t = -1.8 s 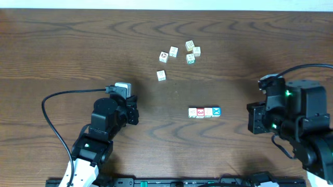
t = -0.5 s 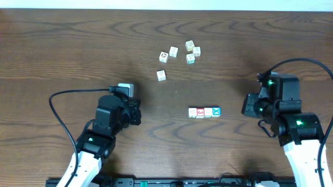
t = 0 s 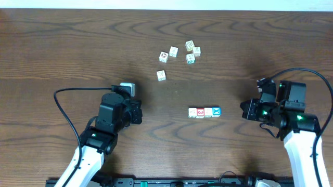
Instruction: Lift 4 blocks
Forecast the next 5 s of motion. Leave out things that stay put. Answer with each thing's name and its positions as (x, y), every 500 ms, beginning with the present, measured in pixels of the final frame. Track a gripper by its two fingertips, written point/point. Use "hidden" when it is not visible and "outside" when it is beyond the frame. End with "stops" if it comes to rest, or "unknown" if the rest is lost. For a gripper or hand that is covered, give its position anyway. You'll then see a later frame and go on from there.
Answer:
white picture block: (193, 113) (193, 113) (191, 113) (189, 113) (186, 113) (184, 113) (181, 114) (180, 114) stops
red number 3 block: (200, 113) (200, 113) (199, 113) (197, 113) (194, 113) (192, 113) (189, 114) (188, 114) stops
white picture block: (208, 112) (208, 112) (207, 112) (205, 113) (202, 113) (199, 112) (197, 113) (196, 113) stops
blue letter X block: (216, 112) (216, 112) (215, 112) (213, 112) (210, 112) (207, 111) (205, 112) (203, 112) stops
robot's right gripper: (242, 105)/(242, 105) (236, 105)/(236, 105) (227, 112)/(227, 112) (219, 114)/(219, 114) (214, 112)/(214, 112) (214, 111)/(214, 111) (207, 113)/(207, 113) (211, 113)/(211, 113) (210, 104)/(210, 104) (203, 104)/(203, 104) (201, 106)/(201, 106)

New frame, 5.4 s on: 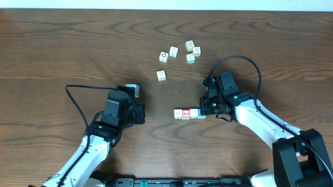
robot's left gripper: (143, 104)/(144, 104) (146, 105)/(147, 105) (149, 108)/(149, 108) (154, 109)/(155, 109) (155, 110)/(155, 110) (158, 110)/(158, 110) (163, 113)/(163, 113) (164, 115)/(165, 115) (166, 110)/(166, 110) (169, 112)/(170, 112) (169, 112)/(170, 112)
robot's right gripper: (201, 105)/(201, 105) (214, 104)/(214, 104) (213, 110)/(213, 110) (208, 113)/(208, 113) (206, 113)/(206, 113) (205, 114)/(205, 114) (208, 115)/(208, 115) (203, 115)/(203, 115) stops

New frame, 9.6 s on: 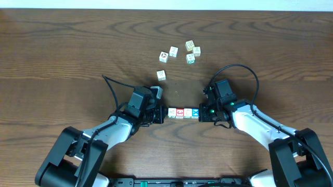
white picture block: (172, 113) (172, 112) (171, 112) (171, 112) (171, 111) (171, 110) (171, 108) (171, 107) (171, 106) (171, 104) (171, 103)
red number 3 block: (180, 113) (180, 113) (179, 112) (179, 112) (179, 112) (179, 111) (179, 109) (179, 108) (178, 106) (179, 105) (179, 104)
white picture block: (188, 113) (187, 113) (187, 112) (187, 112) (187, 112) (187, 111) (187, 109) (187, 108) (187, 106) stops
blue letter X block: (196, 113) (195, 113) (195, 113) (195, 113) (195, 112) (195, 111) (195, 110) (195, 108) (195, 106) stops
robot's left gripper: (168, 111)/(168, 111) (167, 111)/(168, 111) (167, 111)/(168, 111) (167, 110)/(167, 110) (167, 110)/(168, 110) (167, 108)/(168, 108) (167, 106)/(168, 106) (167, 104)/(168, 104) (167, 104)/(167, 104) (167, 102)/(168, 102) (167, 100)/(168, 100)
robot's right gripper: (199, 114)/(199, 114) (199, 113)/(199, 113) (199, 113)/(199, 113) (199, 113)/(199, 113) (199, 113)/(199, 113) (199, 112)/(199, 112) (199, 110)/(199, 110) (199, 110)/(199, 110) (199, 107)/(199, 107) (199, 107)/(199, 107) (199, 104)/(199, 104)

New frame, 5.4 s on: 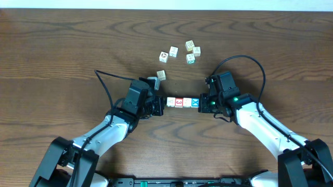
white picture block: (171, 102) (172, 100) (172, 98) (172, 98) (172, 98) (172, 97) stops
red number 3 block: (179, 102) (180, 101) (180, 99) (180, 99) (180, 99) (180, 98) stops
white picture block: (187, 103) (188, 101) (189, 100) (189, 100) (188, 99) (188, 97) stops
blue letter X block: (195, 103) (196, 102) (197, 101) (197, 100) (197, 99) (196, 97) stops
robot's left gripper: (167, 100)/(168, 100) (167, 100)/(167, 100) (168, 96)/(169, 96) (168, 96)/(168, 96) (168, 96)/(168, 96) (168, 96)/(168, 96) (168, 94)/(169, 94) stops
robot's right gripper: (199, 103)/(199, 103) (199, 99)/(199, 99) (200, 102)/(200, 102) (200, 100)/(200, 100) (200, 100)/(200, 100) (200, 97)/(200, 97) stops

